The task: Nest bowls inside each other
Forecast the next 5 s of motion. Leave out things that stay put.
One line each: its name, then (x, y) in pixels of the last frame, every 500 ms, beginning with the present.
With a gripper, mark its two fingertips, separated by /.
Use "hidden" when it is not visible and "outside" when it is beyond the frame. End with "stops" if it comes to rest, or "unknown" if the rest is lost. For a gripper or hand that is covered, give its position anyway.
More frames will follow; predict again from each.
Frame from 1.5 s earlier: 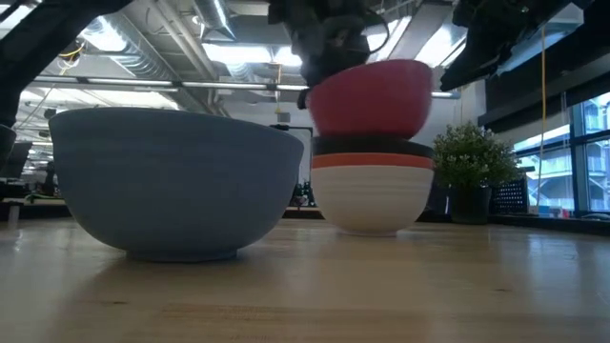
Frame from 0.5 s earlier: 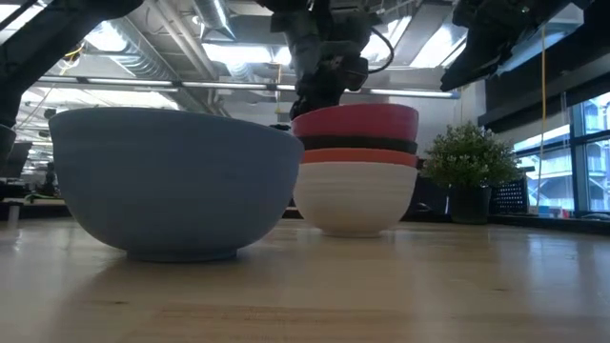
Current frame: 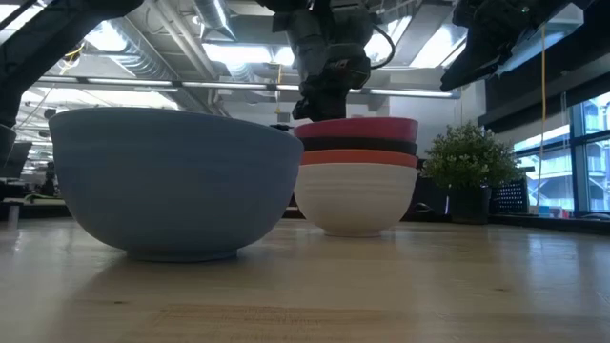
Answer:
robot's left gripper: (337, 142)/(341, 138) (345, 136)/(351, 129) (361, 33)/(365, 25) outside (285, 2)/outside (250, 5)/outside (197, 80)/(192, 63) (185, 85)/(180, 66) (162, 119)/(149, 101) (171, 137)/(166, 119) (190, 155)/(185, 139)
robot's right gripper: (442, 84)/(441, 90) (442, 84)/(441, 90) (441, 82)/(440, 89) (425, 51)/(423, 62) (424, 50)/(422, 62) (421, 51)/(421, 64) (420, 49)/(421, 63) (412, 49)/(413, 63) (405, 56)/(406, 69) stops

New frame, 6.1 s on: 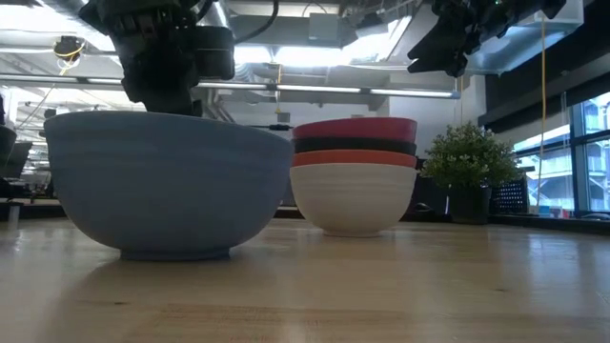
blue-grey bowl: (169, 183) (158, 178) (149, 155) (196, 95) (275, 26) (321, 48) (342, 78) (349, 94) (355, 106) (359, 117) (360, 123)
robot's left gripper: (193, 161)/(190, 149) (167, 194)/(162, 182) (173, 196)/(173, 195) (216, 147)/(216, 147) (285, 53)/(285, 53) (313, 85)/(313, 85) (333, 109)/(333, 109) (343, 117)/(343, 117) (341, 136)/(341, 136) (349, 149)/(349, 148) (348, 138)/(351, 133)
robot's right gripper: (409, 59)/(408, 70) (409, 59)/(408, 70) (409, 59)/(408, 70) (410, 60)/(409, 72) (414, 66)/(413, 77) (416, 68)/(415, 79) (419, 70)/(417, 81) (420, 70)/(417, 81) (423, 66)/(420, 78) (426, 60)/(423, 71) (426, 60)/(423, 71)

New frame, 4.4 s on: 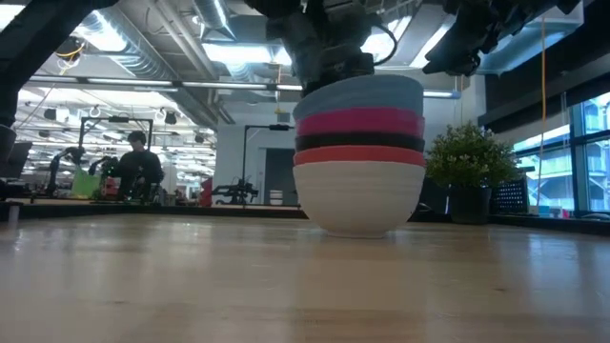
blue-grey bowl: (359, 115) (359, 122) (360, 125) (359, 126) (358, 132) (356, 138) stops
robot's left gripper: (347, 150)/(348, 150) (348, 139)/(351, 135) (347, 137)/(350, 132) (348, 136)/(351, 132) (345, 138)/(349, 133) (351, 136)/(355, 131) (357, 133)/(361, 128) (372, 116)/(376, 109) (347, 111)/(352, 103) (317, 62)/(322, 52) (274, 24)/(277, 12)
robot's right gripper: (426, 60)/(423, 72) (426, 60)/(423, 71) (426, 60)/(423, 71) (426, 60)/(423, 71) (425, 66)/(423, 75) (426, 85)/(430, 89) (432, 90)/(437, 93) stops

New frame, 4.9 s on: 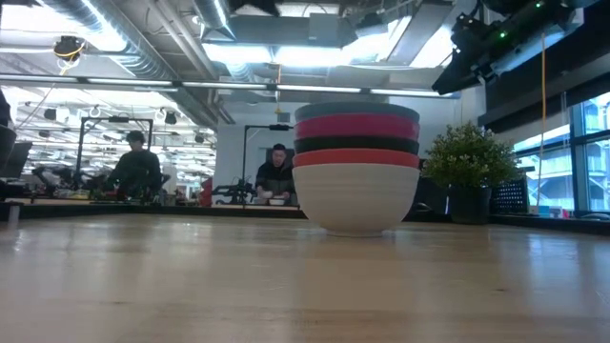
robot's left gripper: (280, 16)/(283, 3) (236, 48)/(238, 36) (218, 66)/(220, 54) (198, 76)/(196, 64) (123, 88)/(118, 71) (46, 102)/(29, 81) outside outside outside outside outside
robot's right gripper: (432, 90)/(437, 93) (432, 90)/(437, 93) (428, 85)/(435, 91) (428, 84)/(435, 91) (424, 77)/(429, 87) (423, 76)/(429, 87) (423, 76)/(429, 87) (421, 73)/(426, 84) (418, 67)/(423, 79) stops

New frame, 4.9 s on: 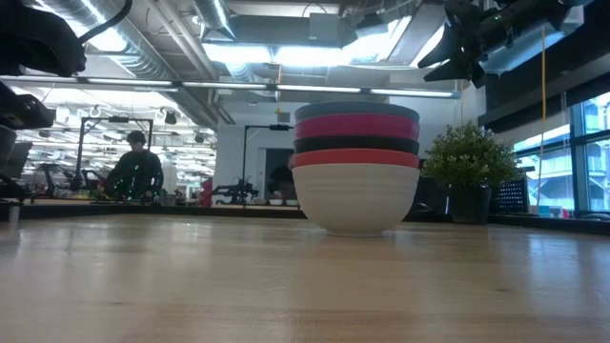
black bowl: (0, 170) (0, 154) (137, 41) (265, 48) (319, 32) (343, 63) (355, 63) (352, 96) (351, 121) stops
robot's left gripper: outside outside (144, 78)/(144, 78) (256, 75)/(256, 75) (308, 55)/(308, 55) (329, 90)/(329, 89) (341, 88)/(342, 88) (335, 118)/(335, 118) (339, 119)/(343, 114) (345, 101)/(349, 95) (351, 26)/(354, 20)
robot's right gripper: (418, 67)/(423, 79) (418, 67)/(423, 79) (420, 71)/(425, 82) (423, 77)/(428, 88) (432, 87)/(436, 97) stops

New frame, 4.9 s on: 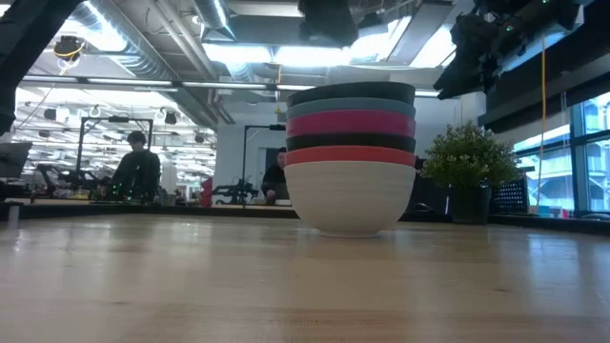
robot's left gripper: (353, 47)/(356, 40) outside outside (217, 15)/(219, 8) (187, 82)/(190, 78) (170, 113)/(173, 109) (164, 124)/(167, 121) stops
robot's right gripper: (434, 90)/(437, 98) (445, 62)/(447, 72) (466, 28)/(466, 41) (469, 51)/(470, 63) (465, 92)/(467, 101) (461, 107)/(464, 116) (459, 132)/(463, 140) stops

